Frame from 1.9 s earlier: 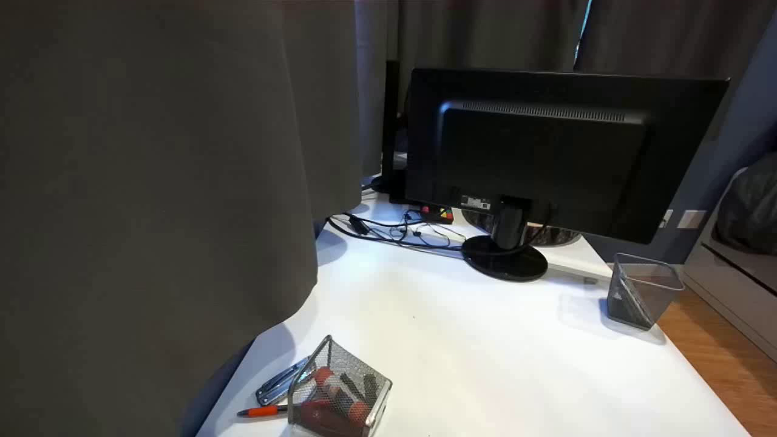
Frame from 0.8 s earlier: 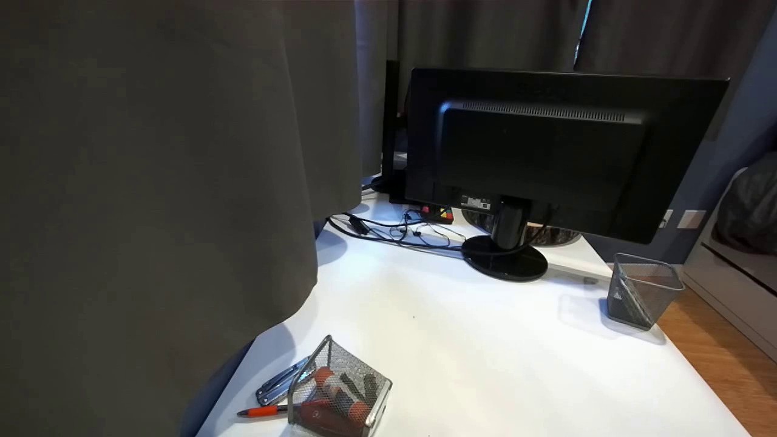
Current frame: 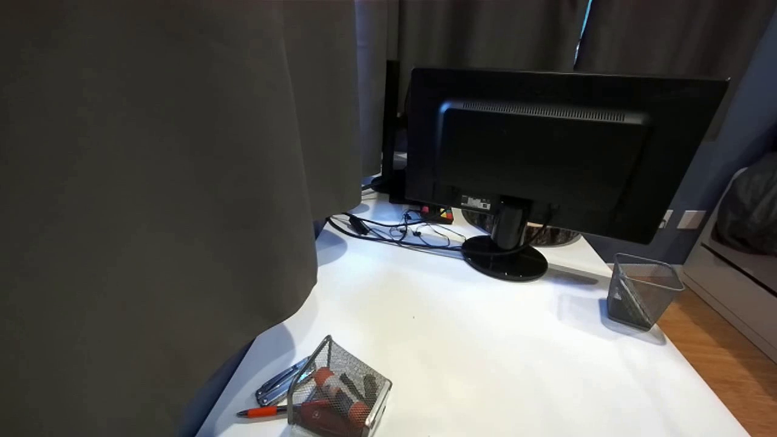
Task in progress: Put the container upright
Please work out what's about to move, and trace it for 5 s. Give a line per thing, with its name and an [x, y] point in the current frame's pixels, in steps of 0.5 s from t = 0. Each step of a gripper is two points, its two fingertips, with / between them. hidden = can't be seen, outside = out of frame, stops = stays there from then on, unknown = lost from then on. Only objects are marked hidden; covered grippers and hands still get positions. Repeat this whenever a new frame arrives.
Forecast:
gripper: outside [679, 143]/[662, 158] [655, 141]/[634, 154] [497, 179]/[472, 199] [414, 232]/[386, 262] [422, 271]/[387, 318] [403, 261]/[361, 296] [360, 290]/[309, 320] [363, 321]/[311, 350] [352, 312]/[298, 336] [355, 320]/[302, 342]

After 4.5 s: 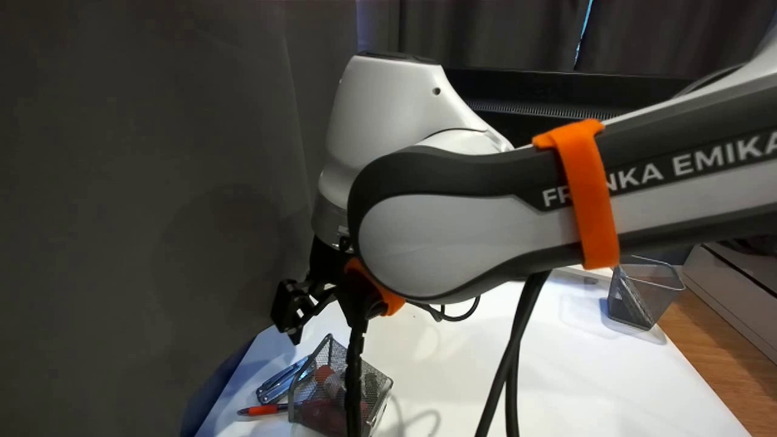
gray mesh container: [340, 391] [351, 394] [362, 398] [407, 398] [421, 398] [422, 398] stops
orange and white glue stick: [341, 395] [351, 397] [360, 400] [409, 398] [423, 396] [425, 396] [425, 396] [425, 396] [425, 396] [431, 397] [437, 398]
red pen: [287, 408] [295, 410] [304, 412] [307, 406] stops
dark red tool: [328, 421] [336, 422] [344, 423] [393, 412] [403, 408] [405, 407] [405, 407] [406, 407] [406, 407] [408, 408] [412, 409]
gripper: [351, 312]/[298, 335] [356, 321]/[303, 344] [373, 343]/[321, 369] [434, 328]/[402, 350] [464, 324]/[439, 340] [452, 258]/[398, 276] [432, 263]/[383, 267] [427, 272]/[380, 275] [442, 311]/[418, 318] [436, 345]/[429, 354] [466, 384]/[484, 380]

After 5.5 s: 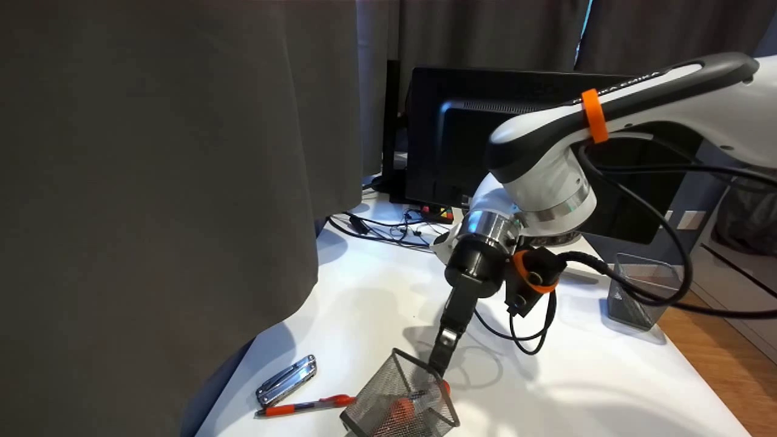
gray mesh container: [399, 403] [378, 404] [370, 404] [370, 404] [370, 404] [367, 406] [363, 411] [346, 404] [378, 376] [436, 338] [494, 300]
orange and white glue stick: [422, 399] [409, 391] [404, 388] [404, 388] [404, 388] [404, 388] [405, 388] [410, 388] [410, 381] [407, 371] [405, 360]
dark red tool: [392, 419] [367, 416] [358, 415] [358, 415] [358, 415] [357, 416] [353, 422] [337, 416] [369, 385] [428, 344] [487, 302]
gripper: [438, 378]/[442, 370] [393, 368]/[393, 368] [395, 365]/[385, 362] [407, 341]/[388, 332] [405, 360]/[386, 350] [394, 384]/[383, 373] [391, 405]/[387, 400] [383, 399]/[383, 397] [351, 298]/[350, 297] [425, 283]/[424, 283] [508, 268]/[507, 269]

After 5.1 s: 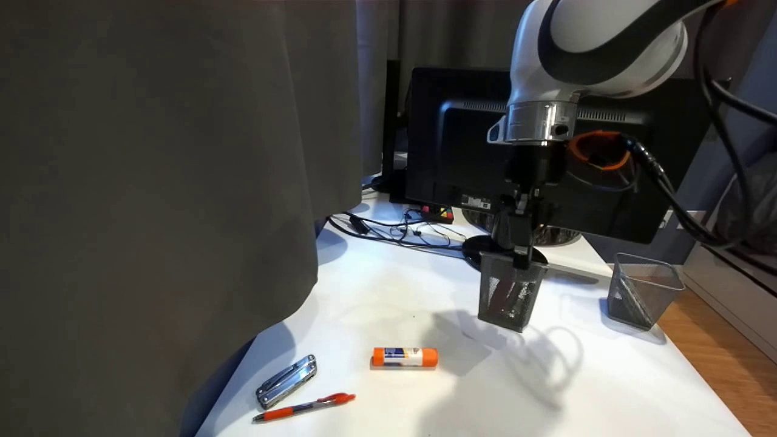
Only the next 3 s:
gray mesh container: [510, 290] [582, 296] [655, 302] [709, 309] [691, 316] [666, 321] [628, 334]
dark red tool: [503, 291] [579, 293] [655, 294] [713, 299] [698, 315] [670, 324] [630, 339]
gripper: [523, 268]/[522, 269] [565, 280]/[563, 281] [658, 292]/[656, 294] [715, 292]/[711, 294] [700, 305]/[694, 306] [660, 304]/[655, 305] [634, 313]/[617, 315]

